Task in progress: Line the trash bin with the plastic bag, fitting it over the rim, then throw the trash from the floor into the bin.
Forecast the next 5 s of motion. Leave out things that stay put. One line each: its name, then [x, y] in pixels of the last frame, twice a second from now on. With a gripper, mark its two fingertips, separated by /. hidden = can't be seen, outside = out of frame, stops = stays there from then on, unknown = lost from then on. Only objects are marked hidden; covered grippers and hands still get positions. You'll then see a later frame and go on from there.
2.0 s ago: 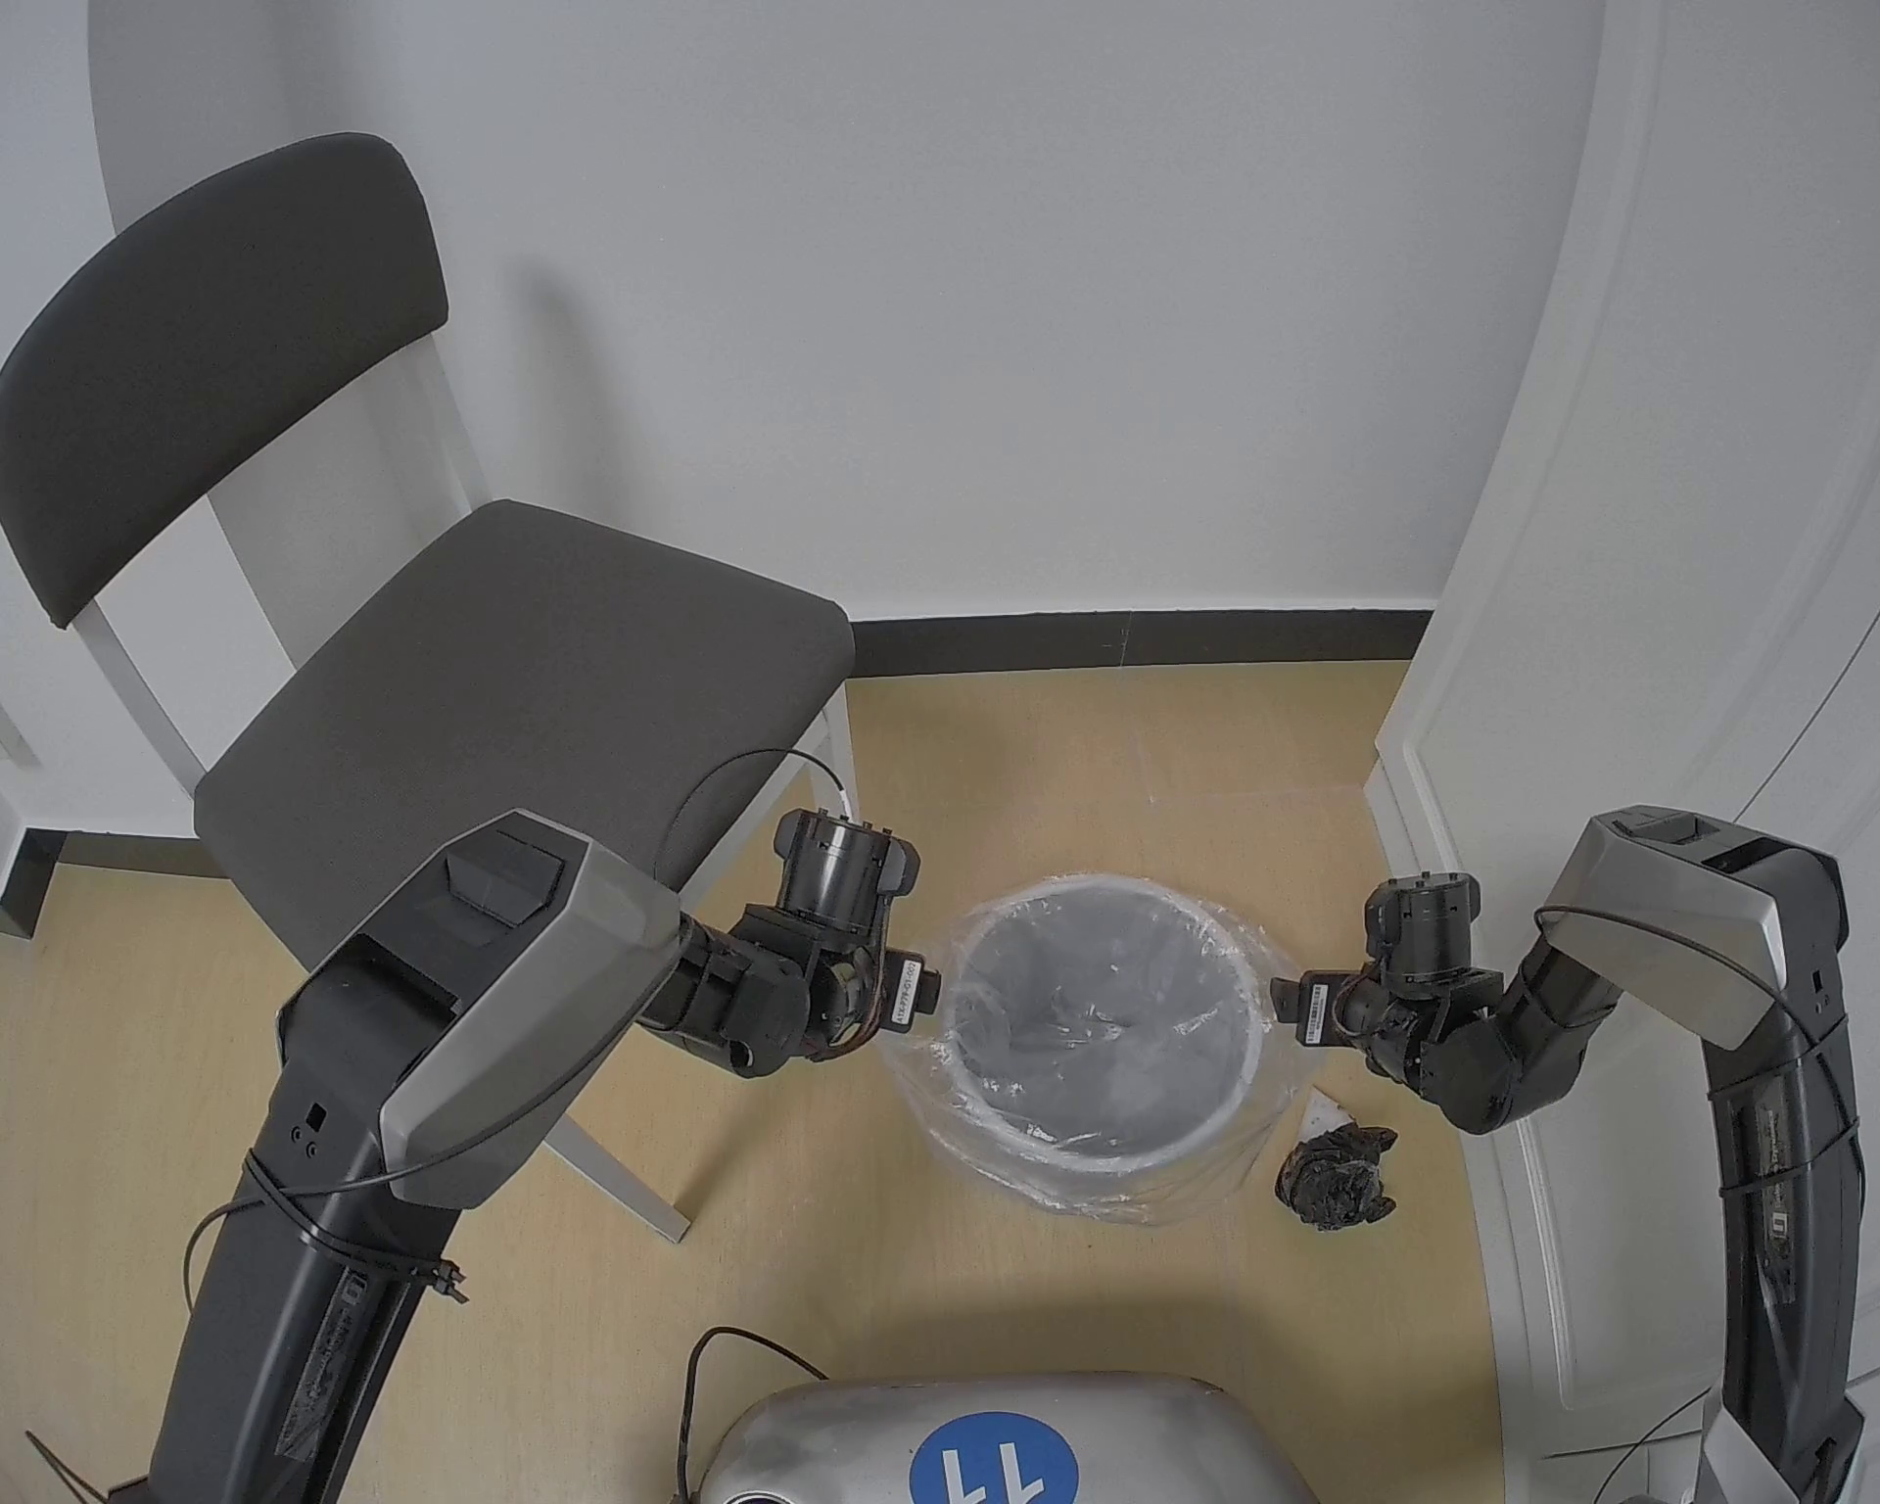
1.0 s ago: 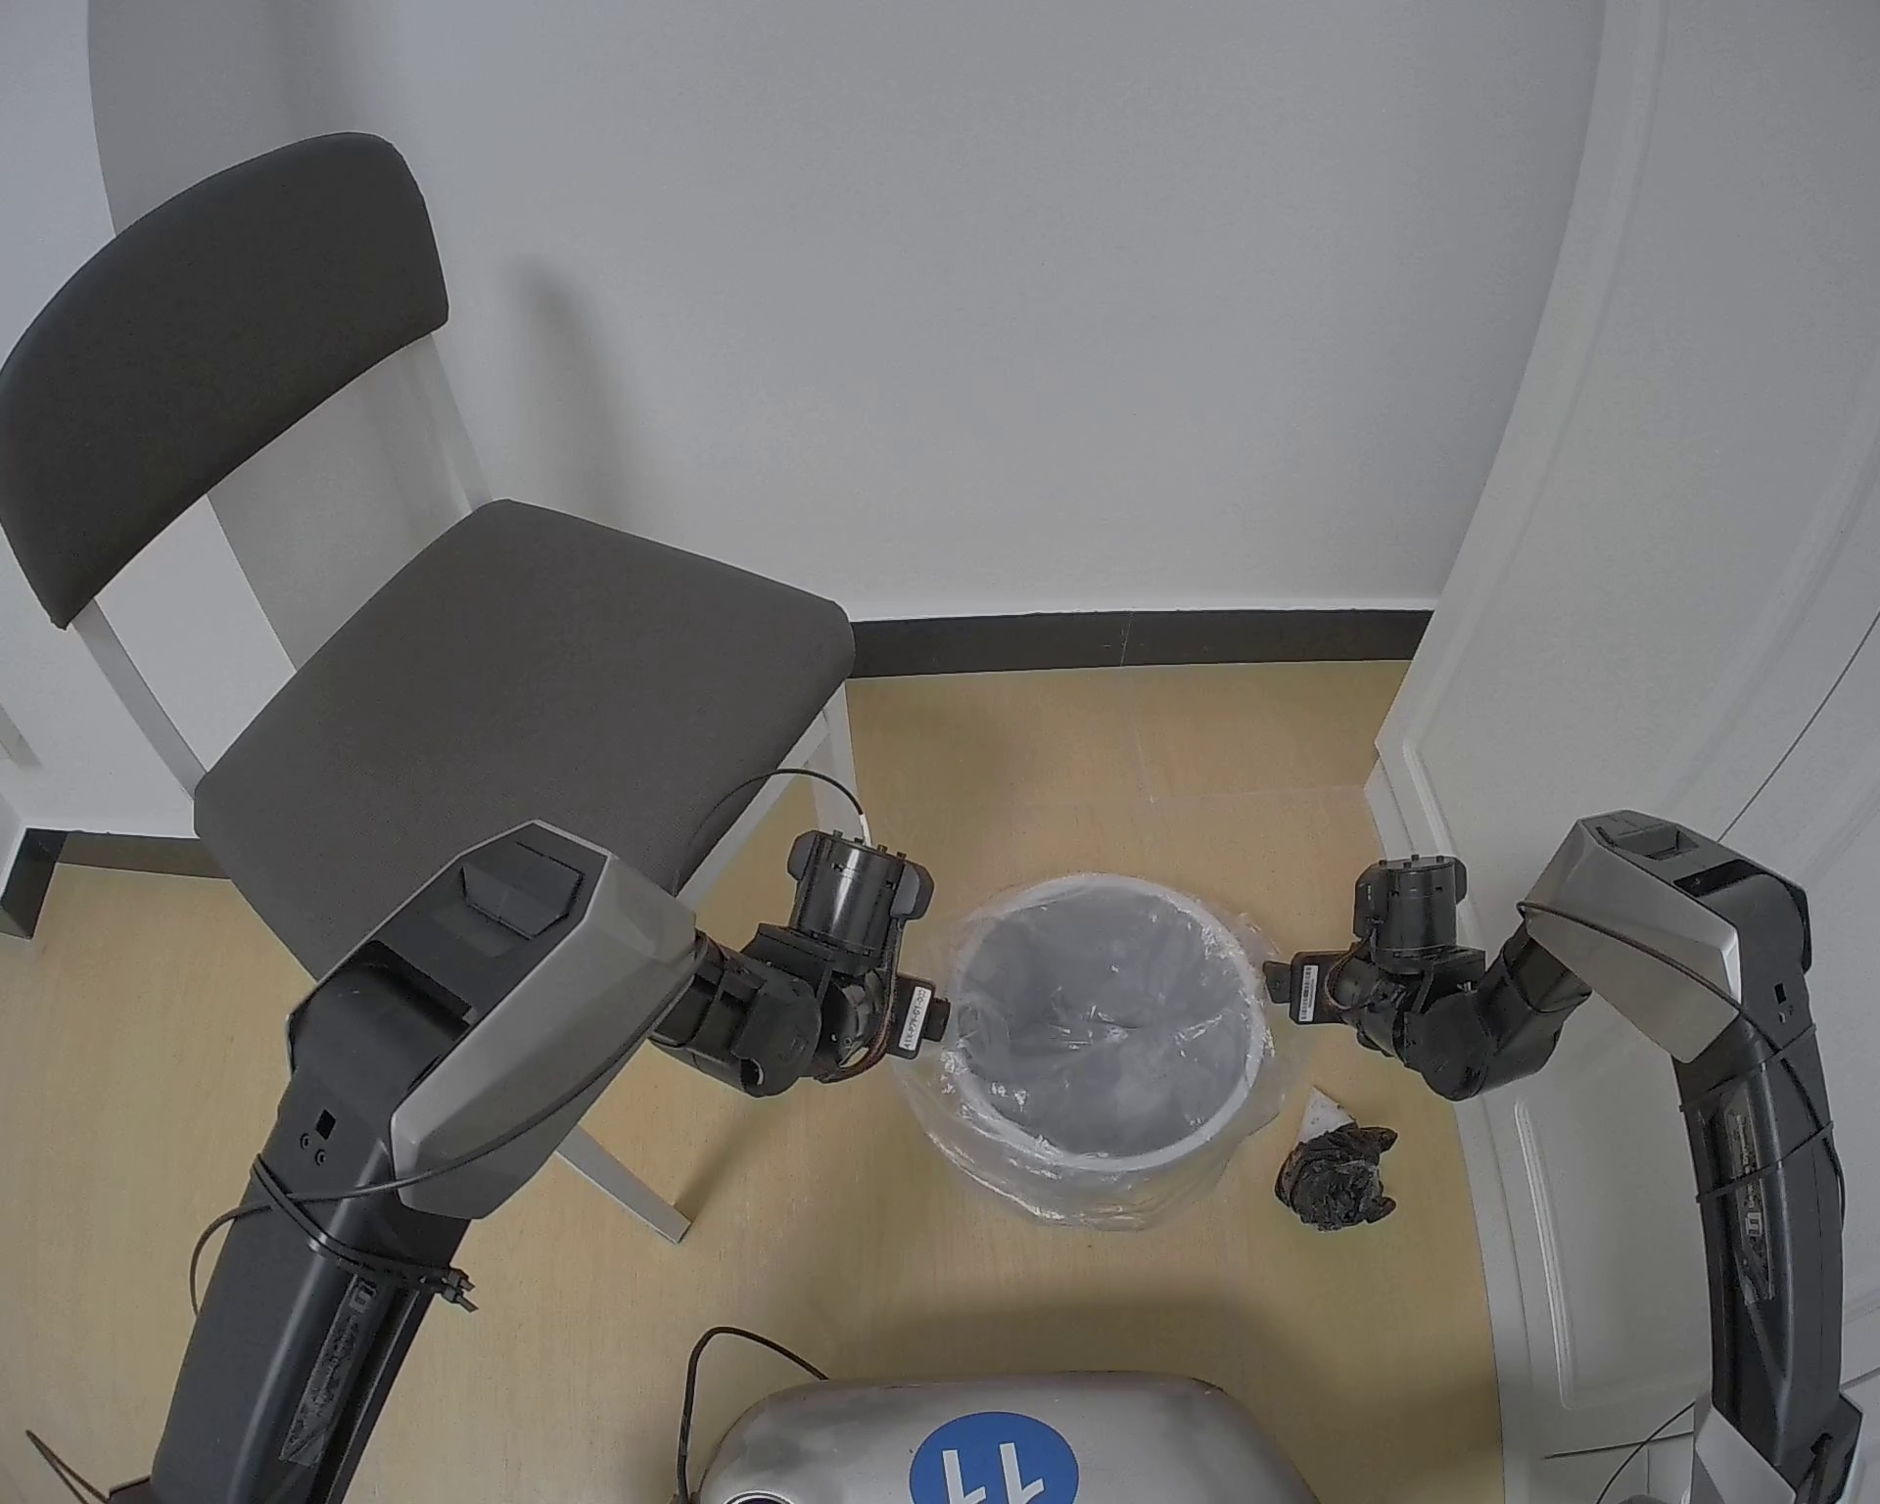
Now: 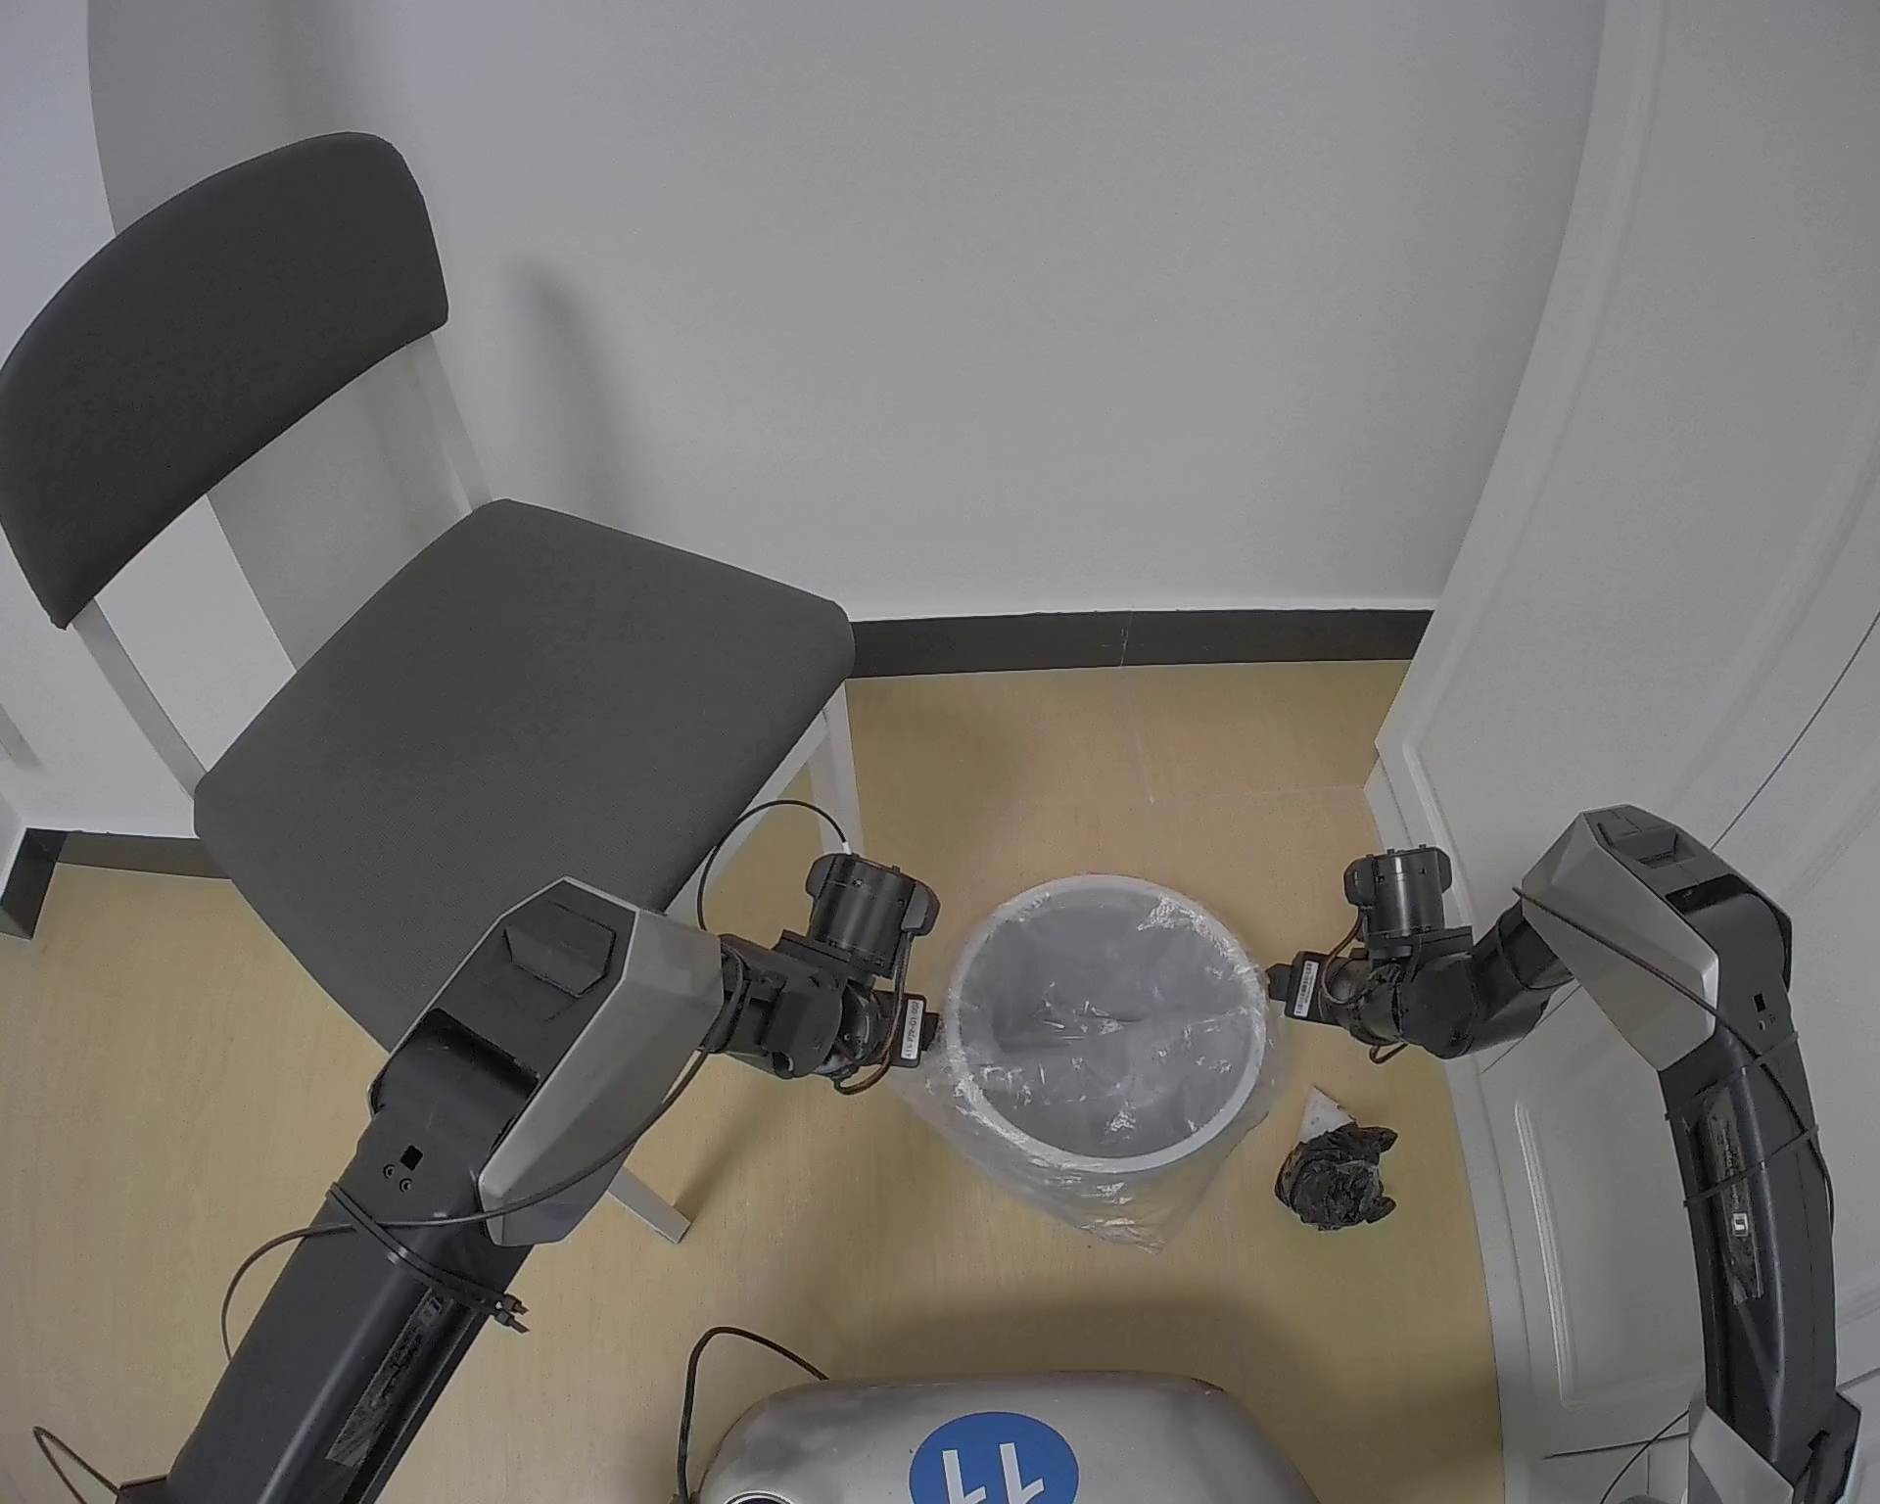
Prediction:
robot's left gripper: [799, 1017]/[918, 1032] [809, 1002]/[927, 1014] [801, 1014]/[919, 1028] [796, 1015]/[914, 1029] [786, 999]/[907, 1017] [763, 986]/[886, 1016] stops
robot's right gripper: [1270, 984]/[1369, 1000] [1271, 960]/[1365, 988] [1265, 965]/[1359, 997] [1287, 977]/[1384, 1001] [1298, 910]/[1405, 925] [1138, 904]/[1264, 893] [1033, 979]/[1158, 951] [1040, 1035]/[1159, 997] [1060, 1119]/[1182, 1069] [1065, 1165]/[1189, 1106] [1090, 1115]/[1217, 1059]

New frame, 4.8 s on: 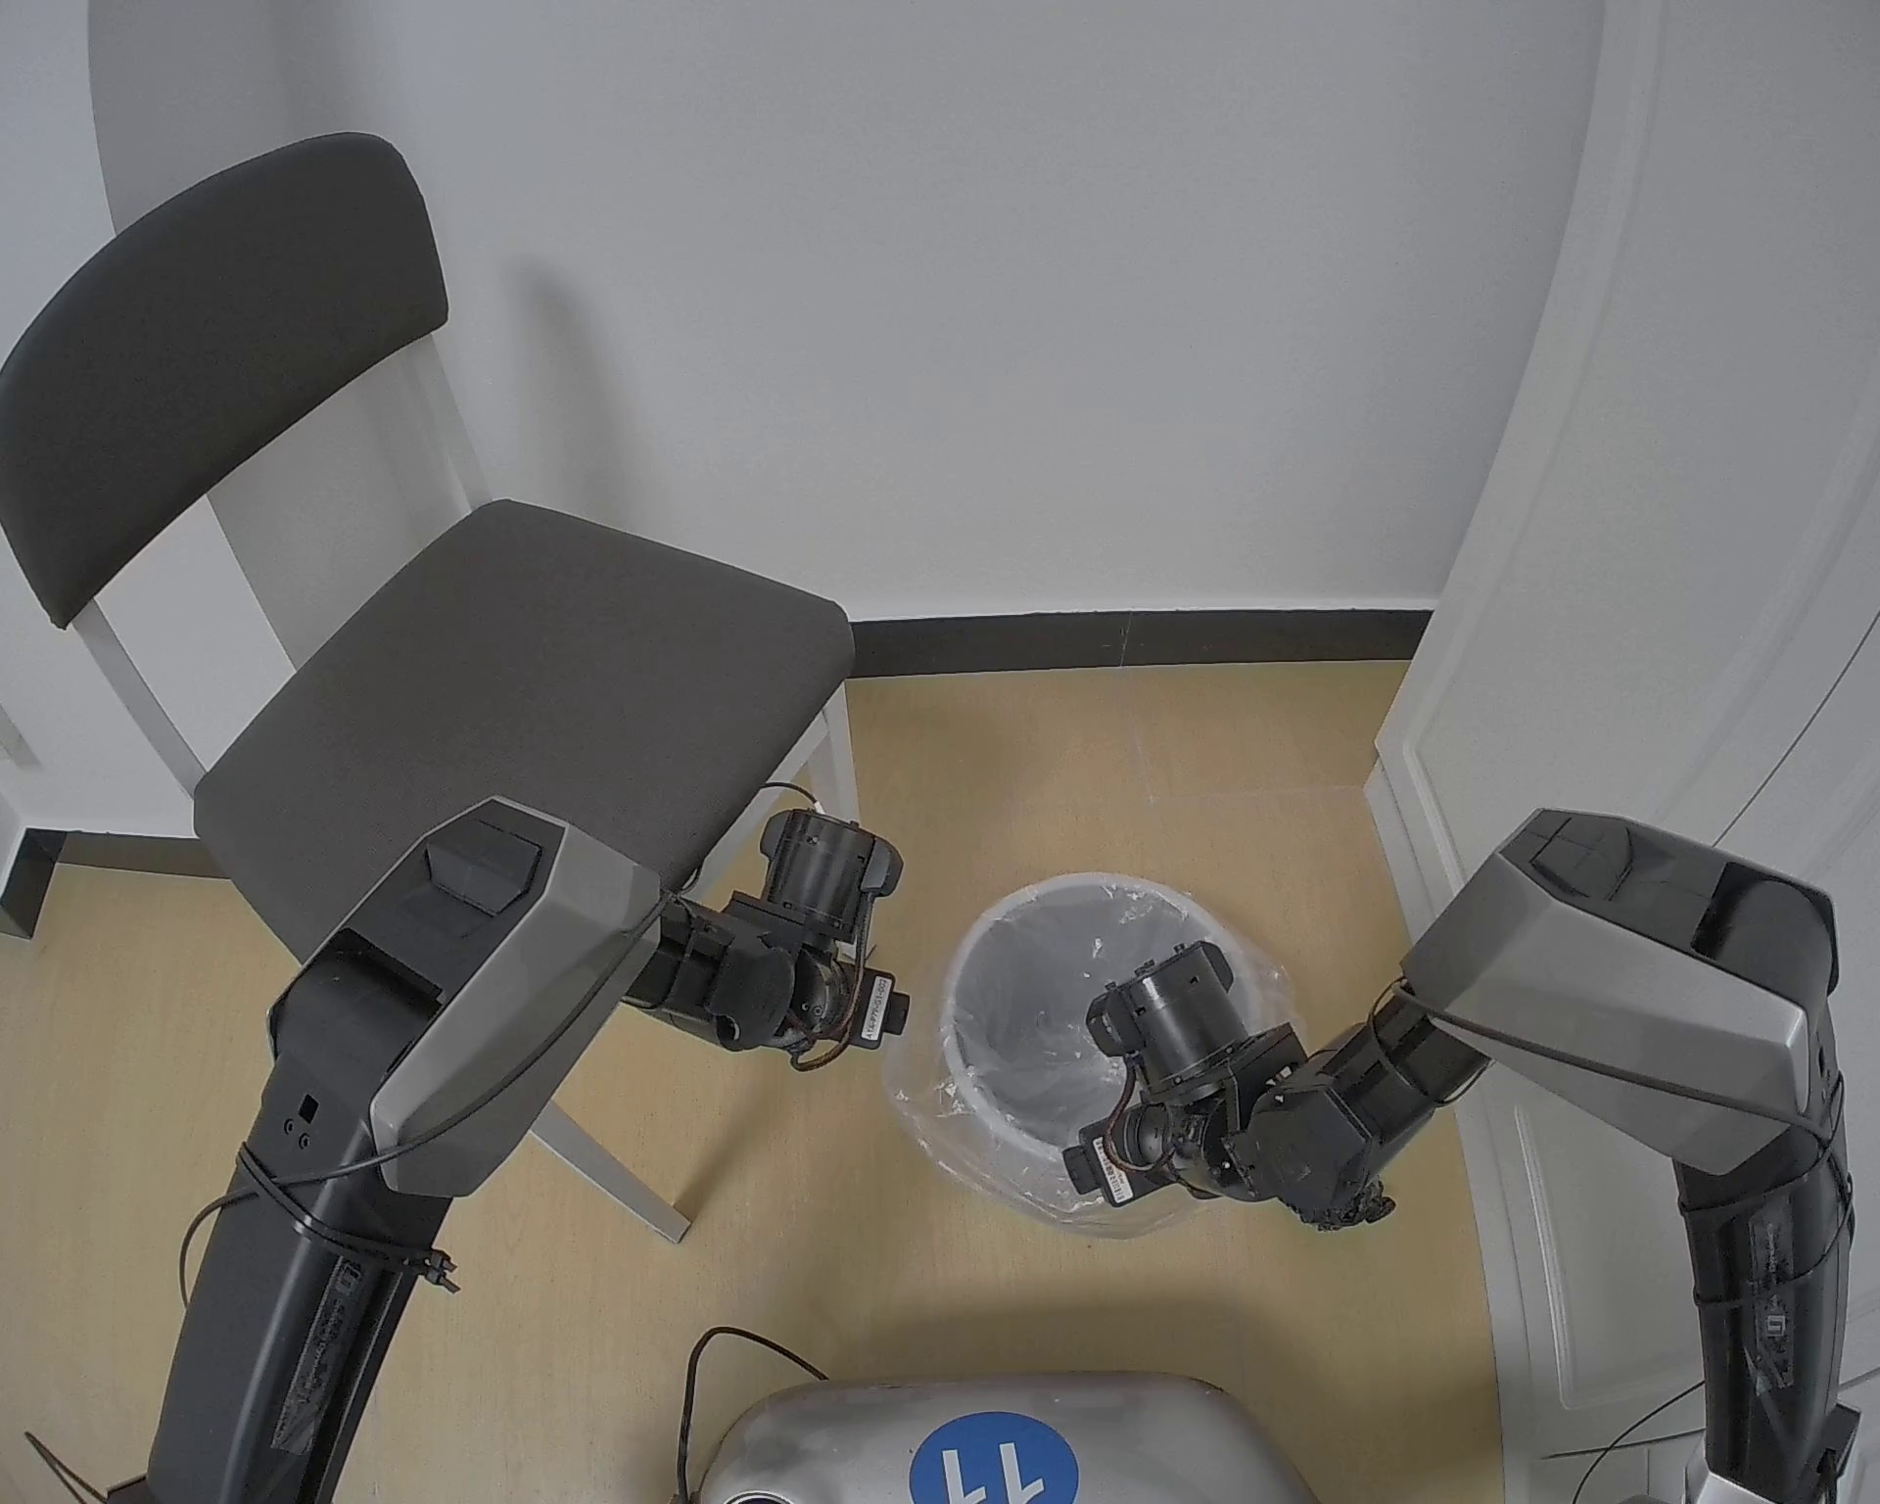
clear plastic bag: [1093, 1049] [1093, 1046] [1093, 1046] [1093, 1046] [1093, 1046] [1083, 1037] [1072, 1027] [1072, 1026] [1072, 1028] [1072, 1026] [1070, 980]
round gray trash bin: [1101, 1028] [1101, 1028] [1101, 1028] [1101, 1028] [1101, 1028] [1093, 1019] [1084, 1011] [1084, 1011] [1084, 1011] [1084, 1009] [1079, 961]
crumpled black plastic: [1336, 1178] [1336, 1178] [1336, 1178] [1336, 1178] [1336, 1178] [1336, 1178] [1336, 1178] [1336, 1178] [1336, 1178] [1336, 1176] [1330, 1133]
white wrapper: hidden hidden hidden hidden [1328, 1125] [1328, 1125] [1328, 1125] [1328, 1125] [1328, 1125] [1328, 1123] [1321, 1084]
robot's right gripper: [1076, 1156]/[1202, 1098] [1100, 1054]/[1223, 999] [1119, 1117]/[1233, 1049] [1178, 1040]/[1300, 983] [1298, 1063]/[1409, 1013] [1257, 1062]/[1359, 1009] [1264, 998]/[1361, 951] [1239, 1002]/[1332, 963] [1262, 1012]/[1360, 988] [1332, 1009]/[1429, 1022] [1339, 1008]/[1433, 1029]

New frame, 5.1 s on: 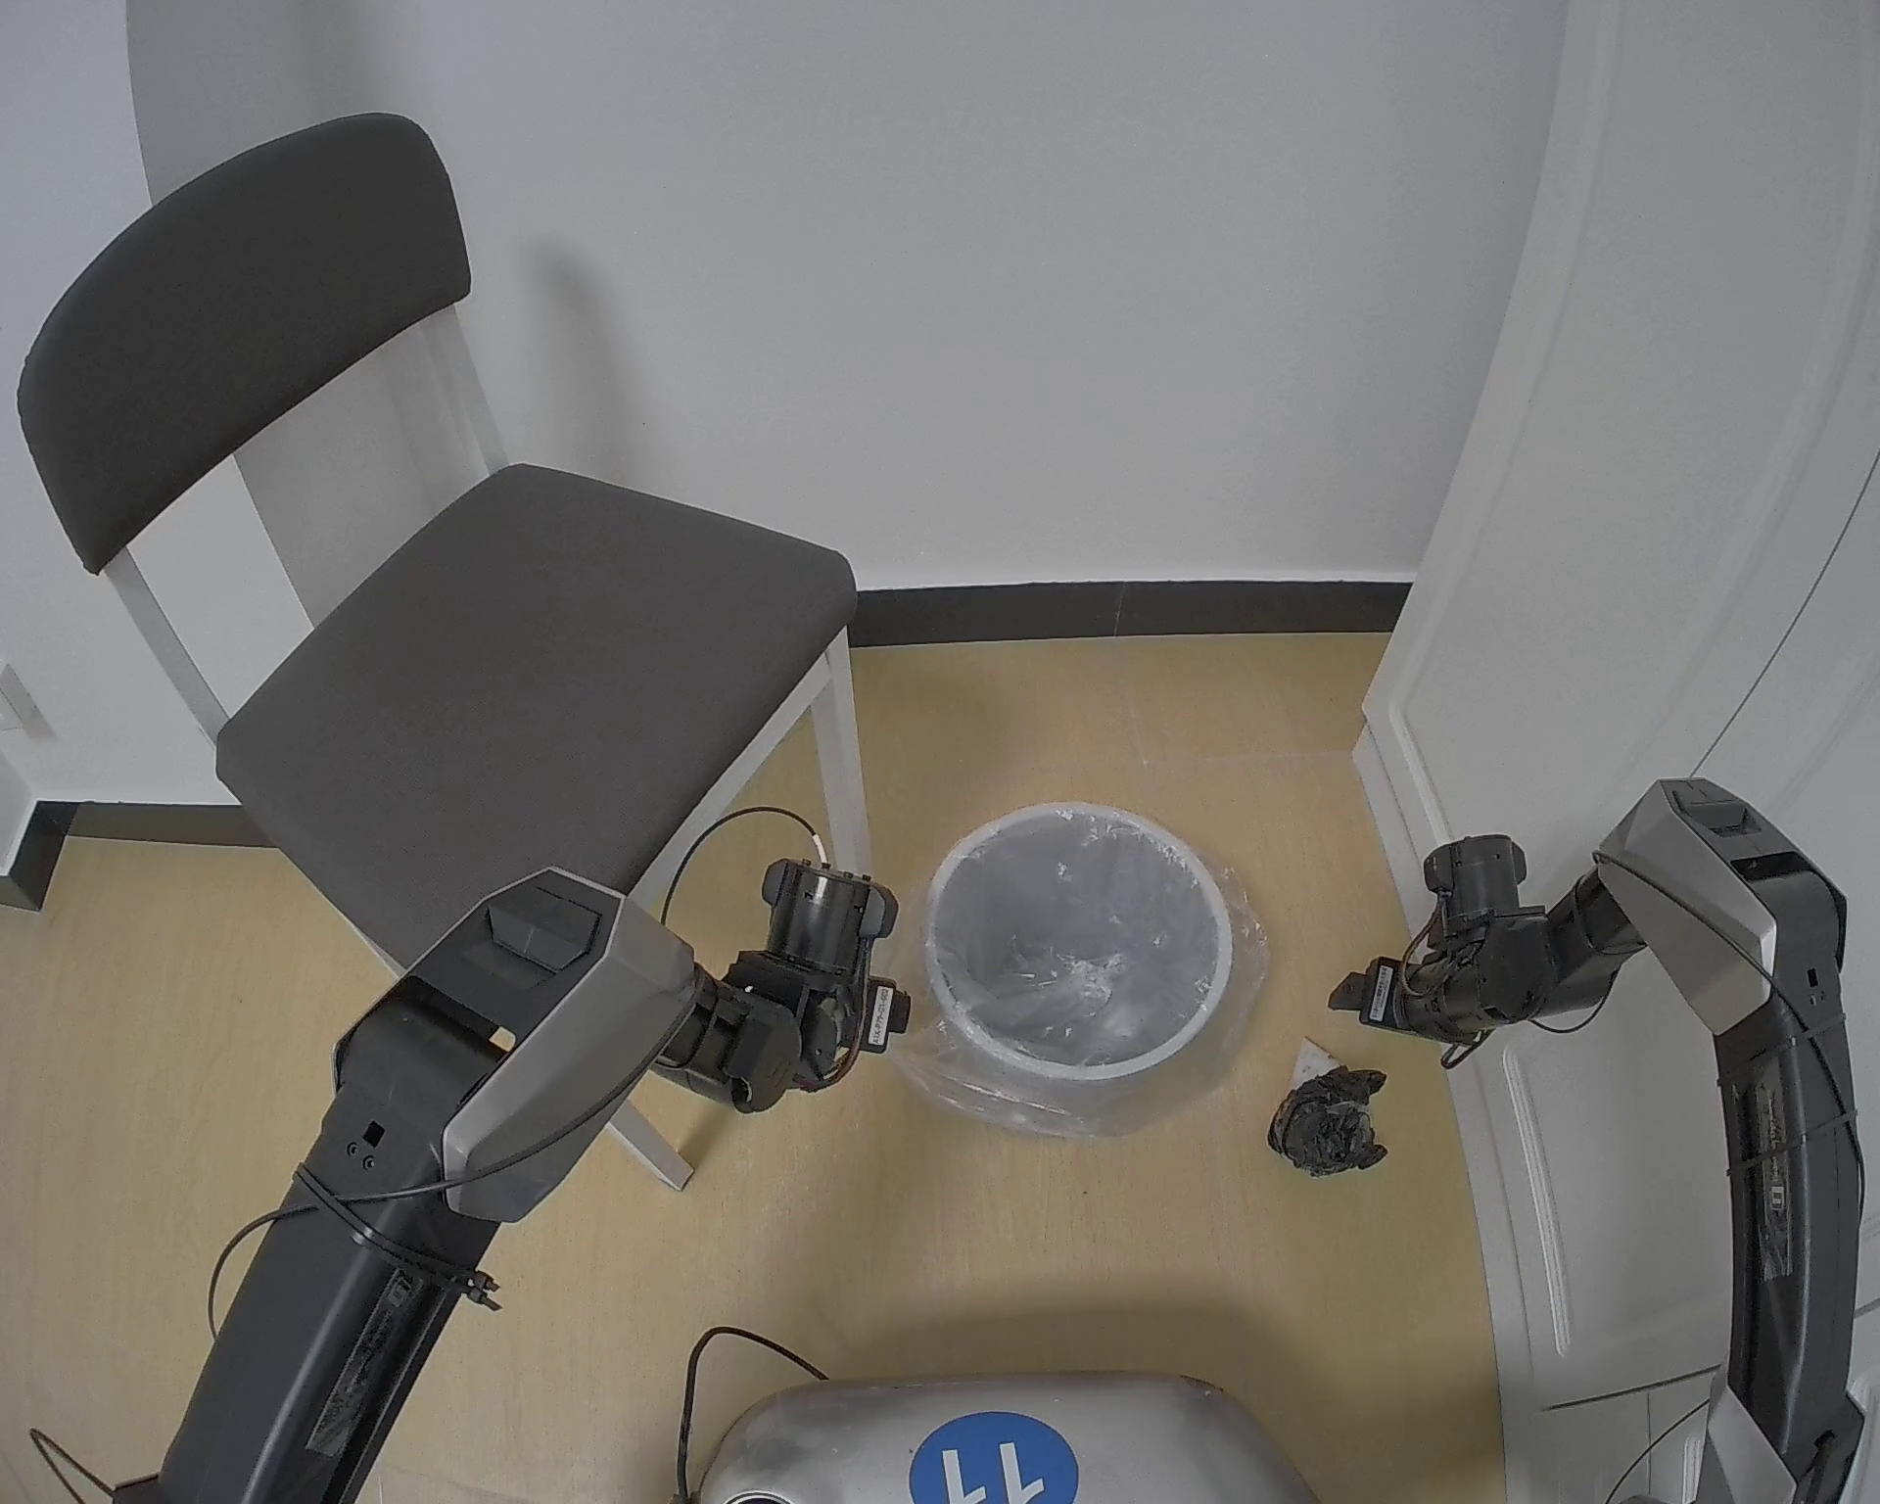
crumpled black plastic: [1328, 1122] [1325, 1113] [1325, 1113] [1327, 1114] [1332, 1105] [1325, 1035] [1319, 964] [1287, 904] [1158, 884] [1068, 895] [1051, 936]
white wrapper: [1319, 1075] [1319, 1066] [1319, 1066] [1320, 1067] [1325, 1053] [1325, 974] [1325, 895] [1302, 827] [1188, 808] [1107, 823] [1096, 868]
robot's left gripper: [766, 977]/[885, 999] [759, 971]/[878, 994] [758, 970]/[878, 993] [753, 975]/[873, 1001] [752, 973]/[871, 999] [741, 942]/[864, 964] [729, 868]/[865, 889] [769, 825]/[919, 849] [742, 716]/[905, 729] [709, 663]/[878, 670] [707, 660]/[876, 667]
robot's right gripper: [1337, 1005]/[1431, 1026] [1317, 1014]/[1410, 1034] [1278, 1064]/[1375, 1078] [1318, 1076]/[1324, 1077] [1338, 1076]/[1343, 1077] [1357, 1005]/[1362, 1006] [1384, 880]/[1390, 882] [1333, 821]/[1340, 822] [1184, 804]/[1191, 807] [1093, 847]/[1099, 850] [1077, 876]/[1081, 880]

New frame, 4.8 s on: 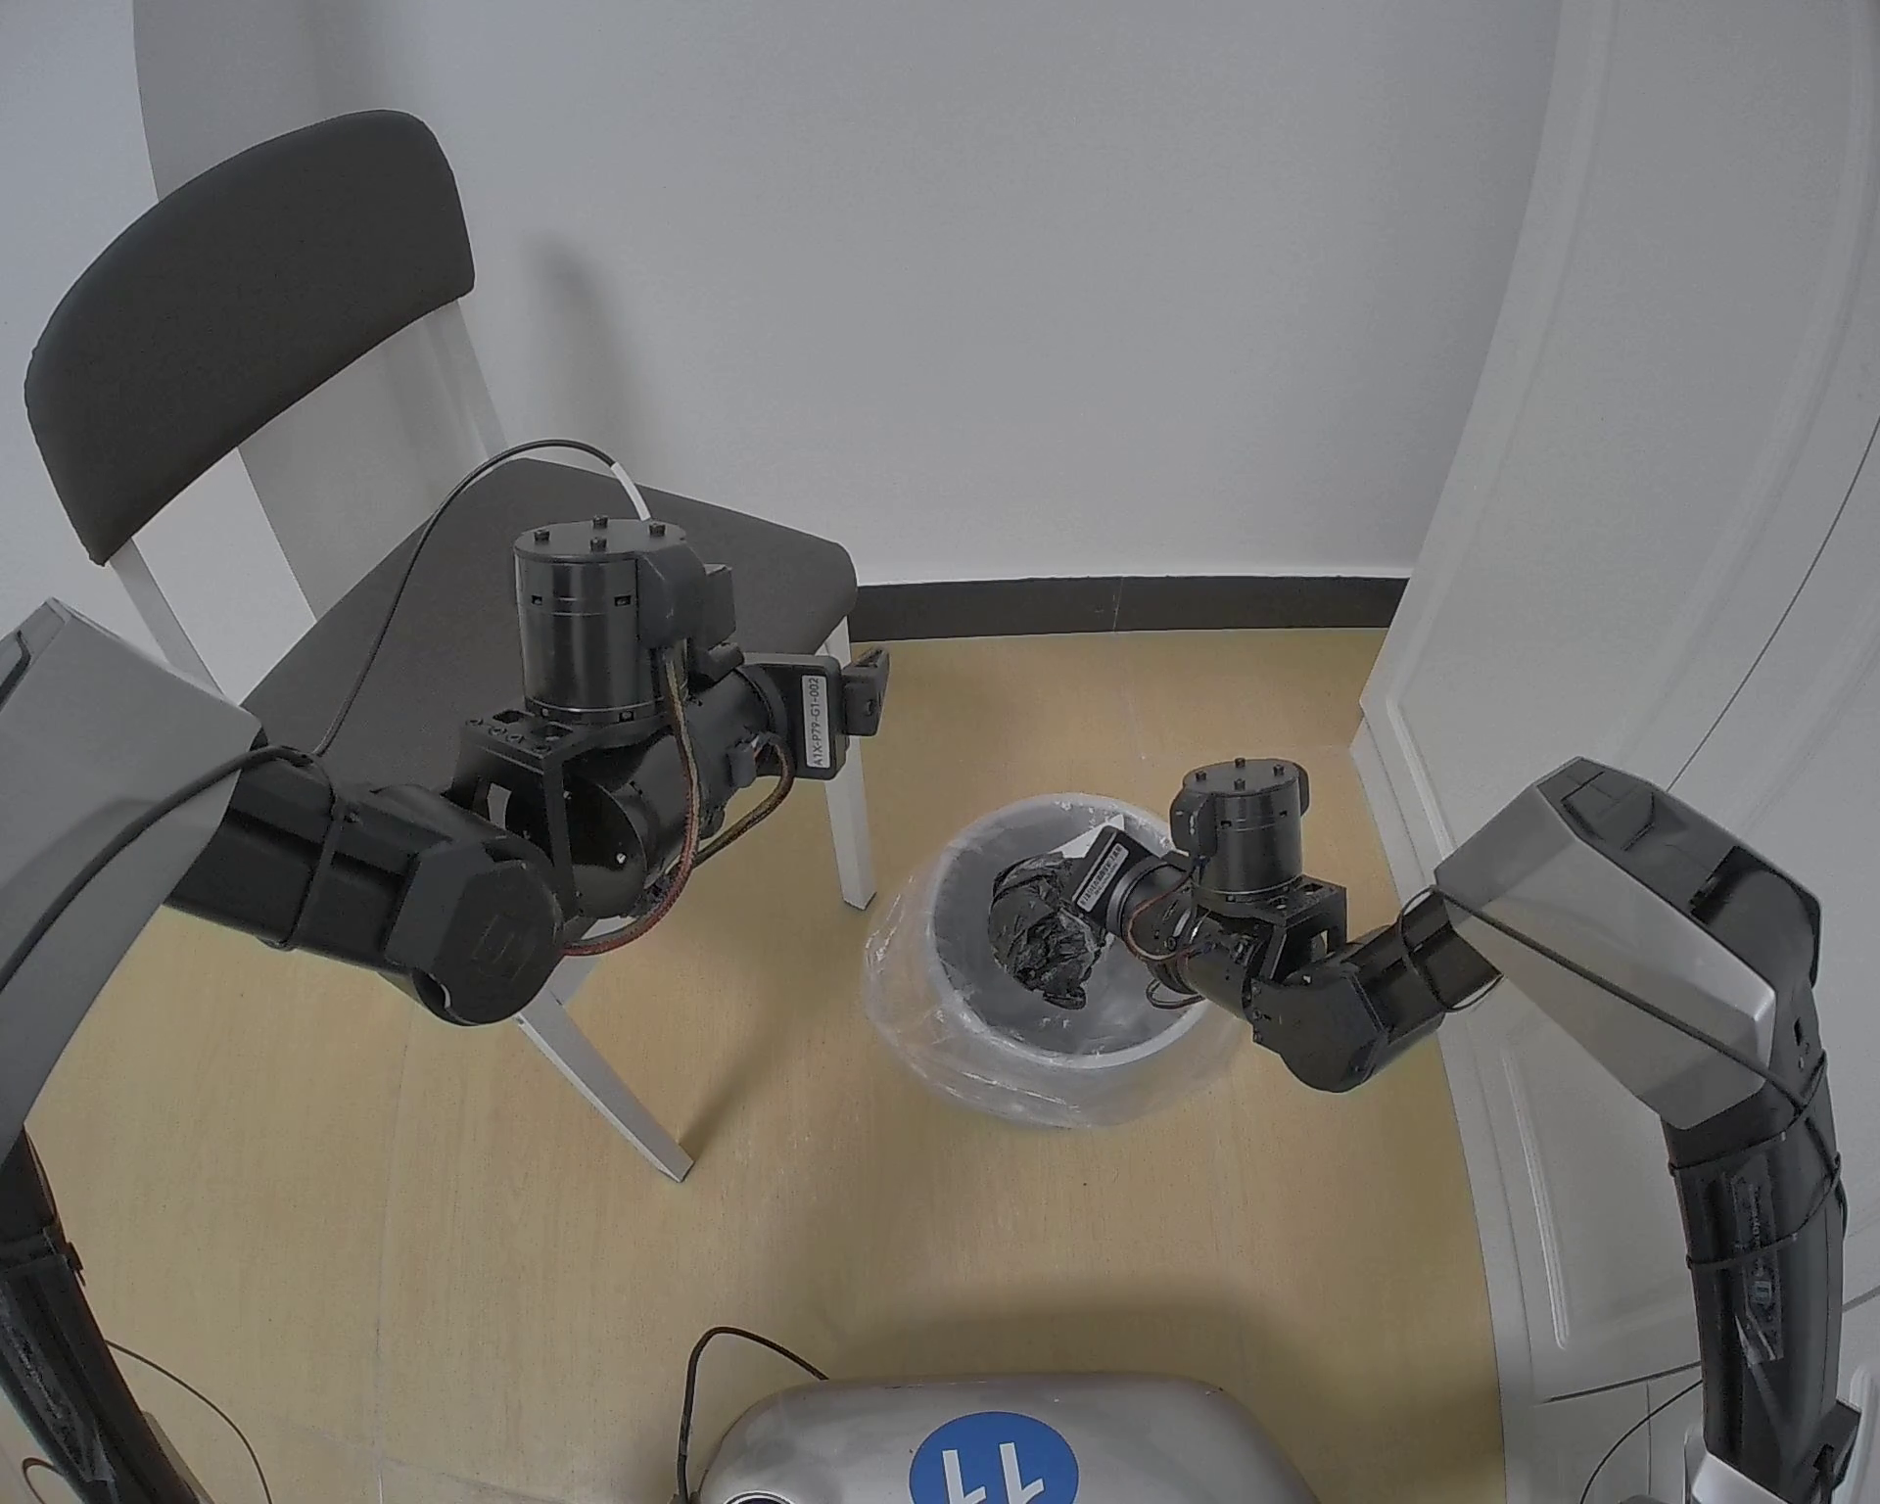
round gray trash bin: [1078, 940] [1078, 940] [1078, 940] [1078, 947] [1078, 975] stops
crumpled black plastic: [1049, 928] [1051, 947] [1048, 962] [1043, 971] [1031, 978] [1032, 976] [1033, 974] [1031, 972] [1016, 972] stops
white wrapper: [1090, 864] [1099, 878] [1098, 898] [1095, 925] [1093, 995] [1093, 1005] [1093, 1014] stops
robot's left gripper: [705, 660]/[875, 667] [711, 627]/[883, 629] [738, 546]/[916, 568] [754, 524]/[932, 548] [761, 522]/[939, 544] [763, 526]/[940, 549] [766, 535]/[942, 559] [768, 537]/[943, 561] [770, 537]/[945, 561] [772, 539]/[947, 564] [792, 555]/[967, 584]
robot's right gripper: [1079, 871]/[1084, 874] [1074, 898]/[1079, 901] [1072, 911]/[1077, 915] [1070, 921]/[1075, 924] [1076, 929]/[1081, 932] [1111, 920]/[1116, 923] [1116, 939]/[1121, 942] [1080, 911]/[1151, 962] [1079, 871]/[1167, 937] [1047, 883]/[1142, 947] [1050, 871]/[1156, 927]

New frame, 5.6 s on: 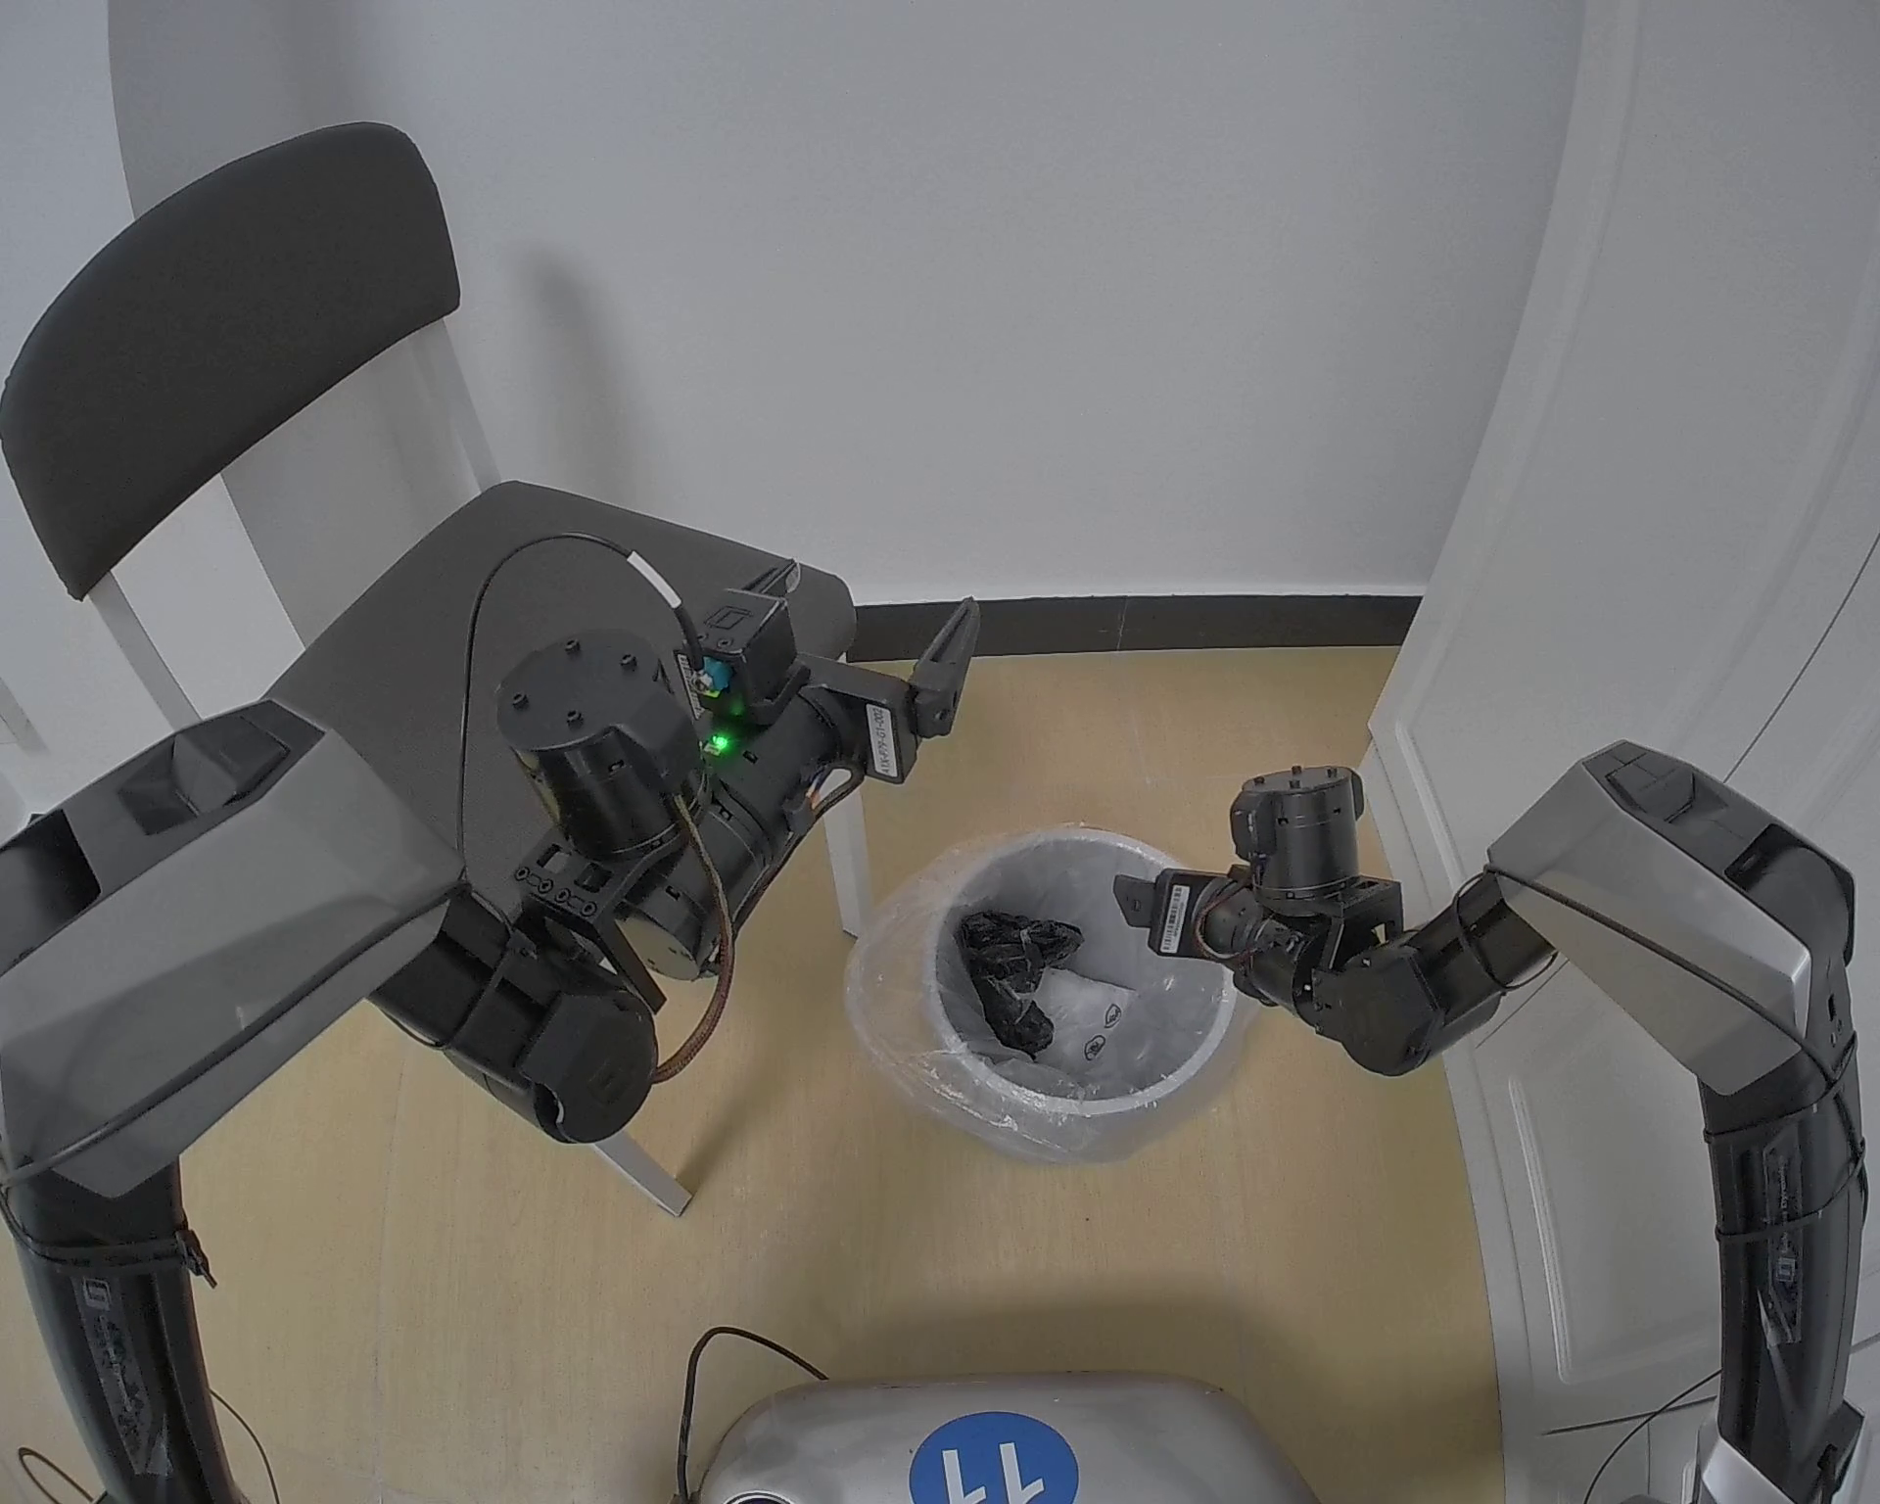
robot's left gripper: [791, 581]/[964, 618] [775, 599]/[940, 636] [598, 533]/[755, 536] [484, 490]/[638, 477] [402, 504]/[557, 484] [327, 489]/[493, 465] [265, 485]/[436, 453] [162, 542]/[330, 507] [35, 590]/[191, 546] outside/[52, 599] outside
robot's right gripper: [1126, 886]/[1247, 896] [1237, 852]/[1359, 840] [1331, 758]/[1452, 743] [1352, 686]/[1474, 675] [1356, 633]/[1481, 621] [1400, 635]/[1527, 628] [1494, 582]/[1623, 582] [1606, 574]/[1725, 595] [1733, 580]/[1843, 614] [1862, 638]/outside outside

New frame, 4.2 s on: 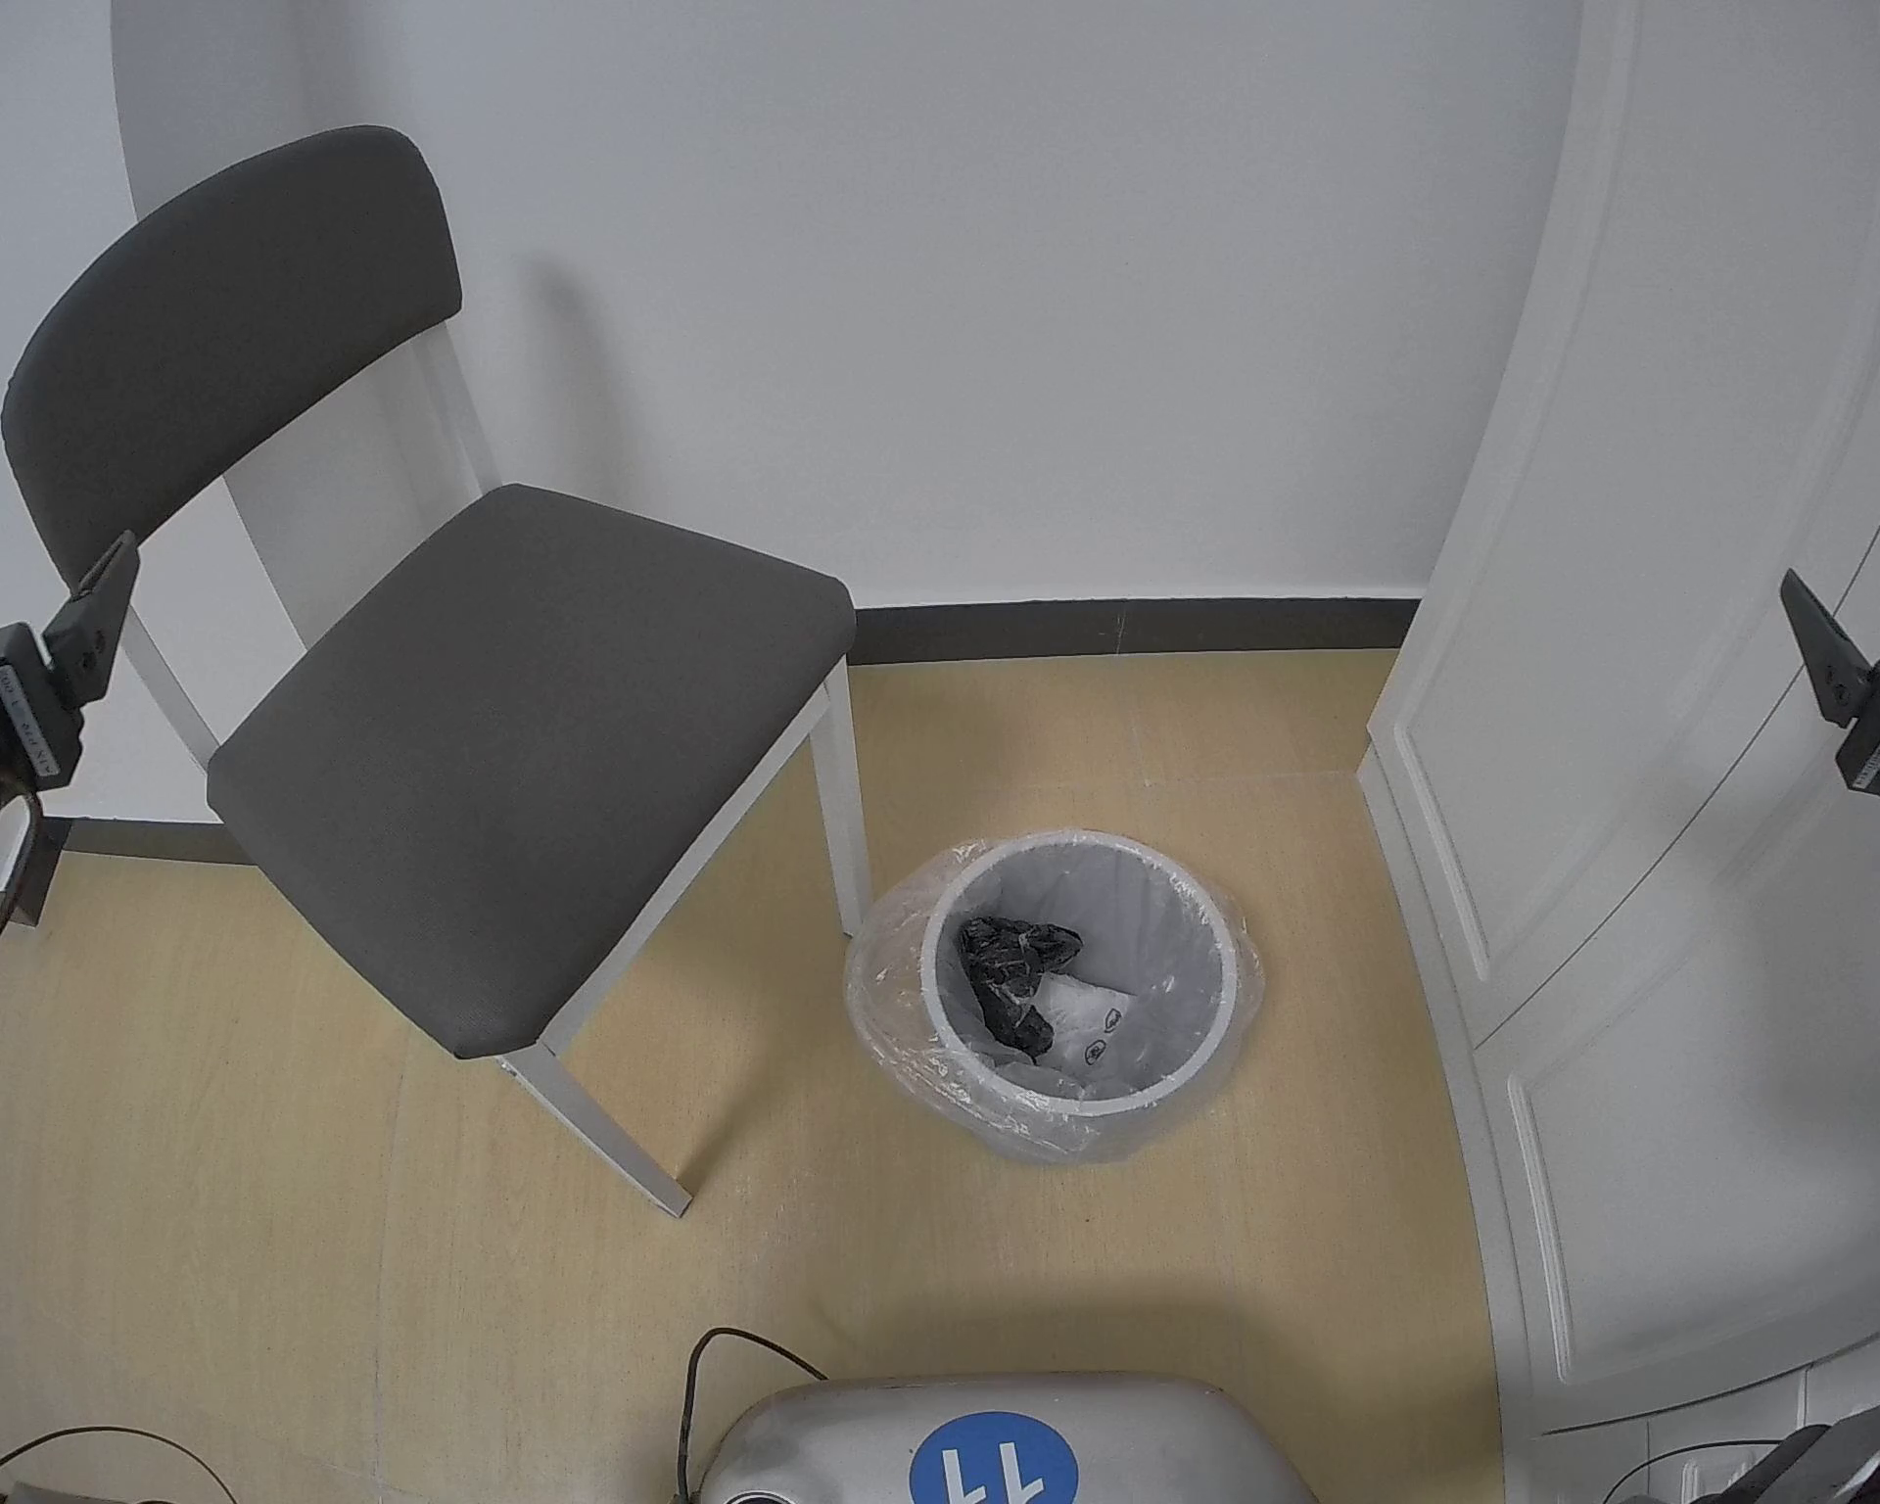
robot's left gripper: outside/[125, 555] outside/[10, 620] outside outside outside outside outside outside outside/[98, 1231] [36, 1236]/[155, 1277] [87, 1261]/[225, 1336]
robot's right gripper: [1795, 583]/outside outside outside outside outside outside outside outside outside outside outside

